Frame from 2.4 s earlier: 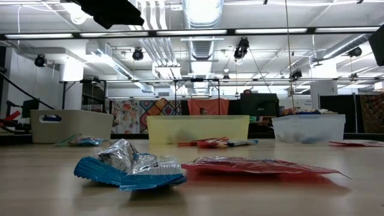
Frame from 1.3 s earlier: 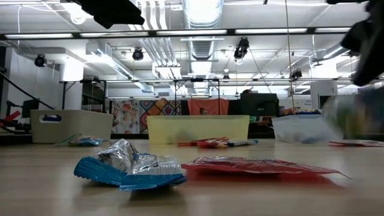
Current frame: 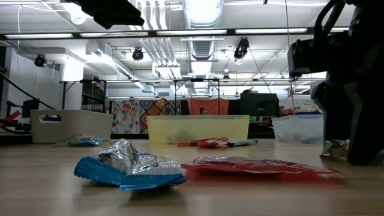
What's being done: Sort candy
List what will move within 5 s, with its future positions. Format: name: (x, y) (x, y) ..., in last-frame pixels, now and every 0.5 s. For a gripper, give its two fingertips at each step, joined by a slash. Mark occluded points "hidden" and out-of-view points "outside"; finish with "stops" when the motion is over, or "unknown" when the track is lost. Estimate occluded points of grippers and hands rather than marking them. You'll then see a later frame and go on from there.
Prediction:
green and blue candy bag: (354, 151) (352, 139) (303, 108) (219, 81) (213, 114) (201, 136) stops
robot's left gripper: (142, 23)/(139, 17) (141, 23)/(139, 18) (141, 24)/(138, 19) (141, 24)/(138, 19) (141, 26)/(138, 21) (141, 26)/(138, 21) (139, 31)/(137, 26) (137, 39)/(134, 33) (143, 42)/(136, 34) (147, 88)/(125, 84) (139, 134)/(112, 136)
robot's right gripper: (355, 165)/(331, 155) (347, 159)/(337, 155) (284, 105)/(283, 106) (209, 76)/(210, 76) (208, 107)/(212, 107) (200, 96)/(209, 99) (193, 84)/(200, 90) (197, 63)/(197, 72) (260, 60)/(246, 79) (345, 48)/(312, 77) (350, 46)/(315, 74)

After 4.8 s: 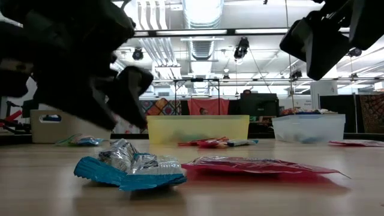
silver and blue candy bar: (110, 162) (106, 160) (106, 147) (127, 115) (171, 74) (193, 55) (202, 45) (203, 49) (218, 58) (283, 85) (302, 108)
robot's left gripper: (141, 122)/(114, 124) (132, 150)/(109, 153) (121, 156)/(120, 156) (138, 103)/(138, 103) (169, 69)/(169, 69) (184, 54)/(184, 54) (191, 39)/(191, 39) (191, 40)/(191, 40) (179, 55)/(179, 57) (170, 66)/(170, 68) (171, 66)/(171, 67)
robot's right gripper: (351, 46)/(315, 74) (347, 49)/(313, 75) (335, 54)/(307, 77) (259, 62)/(256, 73) (206, 47)/(214, 74) (199, 42)/(204, 70) (196, 41)/(199, 59) (197, 48)/(198, 51) (205, 60)/(205, 62) (278, 83)/(279, 84) (311, 114)/(312, 114)

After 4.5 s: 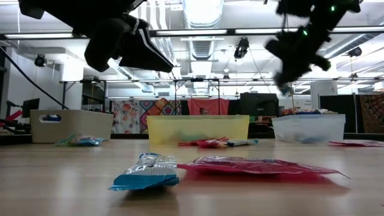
silver and blue candy bar: (283, 85) (302, 108) (314, 123) (313, 127) stops
robot's left gripper: (170, 66)/(170, 68) (171, 66)/(171, 67) (171, 67)/(170, 68) (171, 66)/(171, 68) (164, 56)/(162, 55) (104, 84)/(102, 83) (146, 53)/(142, 49) (191, 65)/(178, 50) (225, 99)/(219, 107) (217, 120)/(215, 132) (211, 129)/(210, 139)
robot's right gripper: (278, 83)/(279, 84) (311, 114)/(312, 114) (315, 126)/(320, 125) (309, 115)/(316, 113) (281, 73)/(286, 76) (274, 32)/(274, 41) (309, 51)/(301, 62) outside/(365, 51) outside (383, 46)/(365, 67) (359, 48)/(346, 65)

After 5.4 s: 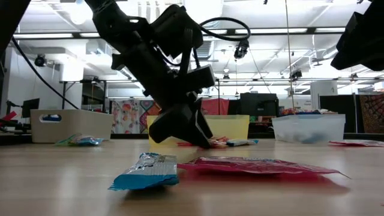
red candy packet: (212, 144) (212, 144) (213, 140) (213, 131) (223, 131) (237, 140) (250, 150) stops
orange-red candy packet: (203, 142) (203, 142) (199, 140) (194, 142) stops
robot's left gripper: (208, 135)/(206, 145) (209, 140)/(208, 147) (208, 146)/(208, 147) (212, 124)/(212, 124) (216, 99)/(216, 99) (230, 76)/(230, 76) (219, 91)/(219, 91) (205, 64)/(205, 64) (168, 35)/(168, 35) stops
robot's right gripper: (348, 47)/(338, 63) (335, 44)/(327, 60) (330, 44)/(323, 59) (296, 42)/(293, 51) (274, 53)/(273, 57) (260, 66)/(260, 68) (258, 73)/(258, 75) (250, 94)/(253, 98) (245, 124)/(251, 125) (233, 129)/(250, 136) (236, 152)/(247, 152)

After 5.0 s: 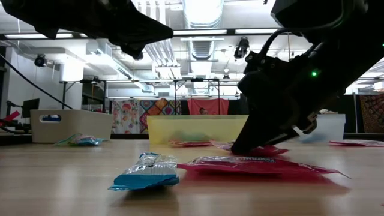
red candy packet: (251, 149) (241, 117) (231, 86) (221, 59) (210, 51) (201, 71) (155, 81) (101, 87) (85, 103) (80, 114) hidden
robot's left gripper: (170, 33)/(170, 33) (172, 39)/(172, 38) (173, 40)/(169, 37) (186, 55)/(176, 56) (194, 55)/(192, 55) (192, 62)/(192, 62) (138, 79)/(138, 79) (93, 77)/(93, 77) (79, 97)/(79, 97) (79, 98)/(81, 102) (108, 82)/(112, 83)
robot's right gripper: (236, 152)/(247, 152) (239, 148)/(242, 148) (230, 107)/(232, 108) (208, 53)/(209, 59) (199, 51)/(200, 56) (202, 41)/(204, 60) (221, 26)/(224, 43) (219, 52)/(222, 65) (217, 65)/(221, 75) stops

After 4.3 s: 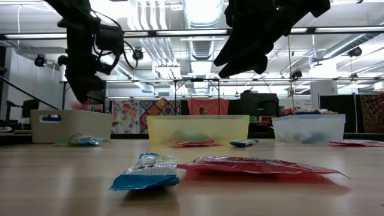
red candy packet: (359, 143) (359, 143) (359, 143) (359, 143) (359, 143) (359, 143) (360, 143) (361, 142) (357, 143) (368, 142) (371, 142)
robot's left gripper: (79, 99)/(81, 100) (86, 93)/(90, 96) (131, 65)/(133, 64) (139, 60)/(141, 59) (140, 65)/(142, 64) (145, 61)/(147, 60) (147, 58)/(149, 58) (147, 58)/(149, 58) (150, 68)/(152, 69) stops
robot's right gripper: (217, 65)/(221, 75) (218, 66)/(222, 76) (217, 65)/(223, 77) (302, 116)/(313, 117) (347, 125)/(356, 119) (357, 133)/(365, 126) (346, 146)/(353, 139) (353, 154)/(355, 150) (322, 134)/(322, 134) (332, 129)/(333, 129) (367, 125)/(367, 124)

